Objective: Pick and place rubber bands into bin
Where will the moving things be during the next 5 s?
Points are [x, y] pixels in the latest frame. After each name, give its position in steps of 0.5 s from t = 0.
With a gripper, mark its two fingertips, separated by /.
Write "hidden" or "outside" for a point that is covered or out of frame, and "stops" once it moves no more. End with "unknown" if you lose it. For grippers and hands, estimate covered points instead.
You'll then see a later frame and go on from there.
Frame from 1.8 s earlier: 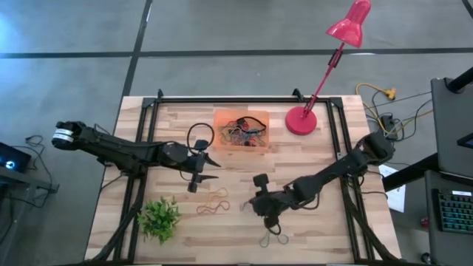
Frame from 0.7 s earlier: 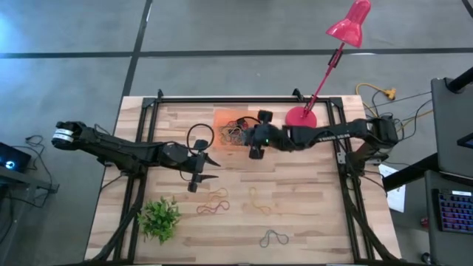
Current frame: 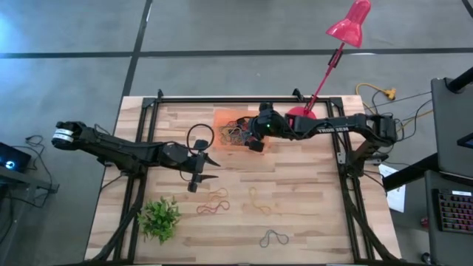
robot's left gripper: [220, 167]/[218, 176] [219, 171]/[217, 180] [216, 184]/[213, 192] [215, 187]/[212, 194] [211, 189]/[207, 196] [211, 193]/[208, 200] [221, 193]/[218, 200] [223, 192]/[222, 193] [226, 190]/[226, 190] [228, 178]/[228, 178] [232, 165]/[232, 165]
robot's right gripper: [247, 127]/[247, 125] [245, 148]/[245, 141] [251, 182]/[249, 175] [256, 194]/[253, 188] [259, 197]/[257, 192] stops

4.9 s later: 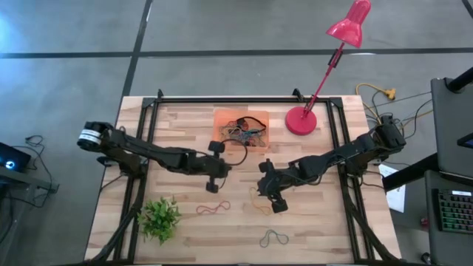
robot's left gripper: [231, 168]/[231, 168] [238, 150]/[238, 150] [237, 119]/[237, 119] [238, 120]/[238, 120] [238, 120]/[238, 125] [222, 136]/[223, 143] [215, 144]/[216, 151] [208, 143]/[209, 150] stops
robot's right gripper: [259, 195]/[258, 192] [258, 194]/[258, 191] [258, 194]/[258, 191] [259, 194]/[258, 191] [259, 194]/[258, 191] [254, 196]/[254, 192] [250, 198]/[248, 190] [247, 196]/[246, 186] [251, 201]/[250, 191] [258, 206]/[257, 197] [262, 209]/[260, 199]

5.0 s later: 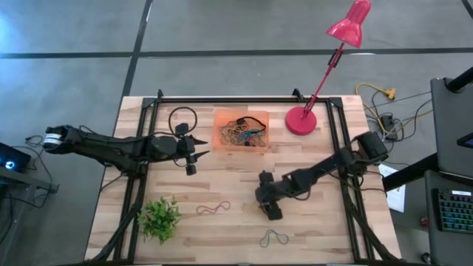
yellow rubber band: [262, 202] [263, 202] [264, 204] [266, 205] hidden hidden [254, 166] [246, 137] [243, 129] stops
robot's right gripper: [262, 209]/[260, 199] [263, 211]/[261, 201] [264, 210]/[263, 201] [265, 209]/[264, 204] [264, 208]/[264, 208] [259, 196]/[259, 196] [249, 164]/[249, 164] [252, 129]/[252, 129] [251, 115]/[251, 115] [249, 122]/[250, 120] [247, 131]/[249, 124]

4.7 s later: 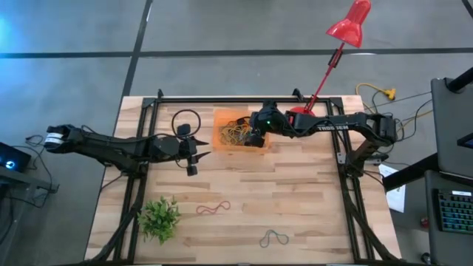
robot's left gripper: [209, 144]/[210, 151] [212, 149]/[213, 155] [222, 159]/[221, 166] [224, 188]/[220, 194] [227, 199]/[224, 205] [226, 202]/[223, 208] [219, 211]/[216, 216] [218, 209]/[214, 215] [217, 203]/[214, 208] [220, 193]/[219, 197] [225, 178]/[225, 179]
robot's right gripper: [249, 124]/[251, 119] [248, 149]/[248, 141] [256, 187]/[253, 180] [264, 203]/[262, 196] [267, 202]/[266, 196] [266, 203]/[265, 197] stops

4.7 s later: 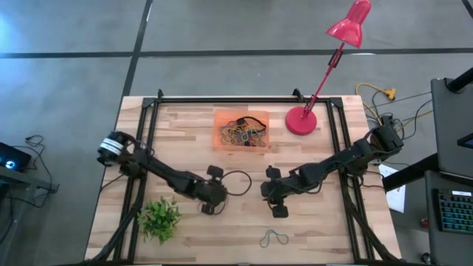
red rubber band: [211, 205] hidden hidden hidden [220, 190] [221, 188] stops
robot's left gripper: [223, 188]/[223, 191] [225, 174]/[225, 175] [224, 193]/[224, 193] [223, 193]/[221, 201] [220, 197]/[216, 205] [221, 189]/[218, 197] [222, 182]/[219, 190] [220, 184]/[218, 191] [219, 190]/[217, 195] [219, 194]/[219, 194] [224, 190]/[224, 190]

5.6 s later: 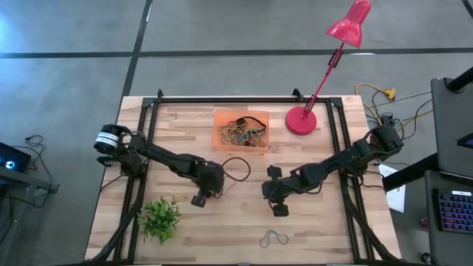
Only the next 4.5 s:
robot's left gripper: [216, 192]/[215, 196] [212, 192]/[207, 201] [212, 196]/[207, 204] [220, 184]/[216, 192] [224, 174]/[221, 183] [223, 176]/[221, 185] [222, 179]/[220, 187] [222, 181]/[220, 188] [221, 183]/[219, 191] [217, 190]/[215, 197]

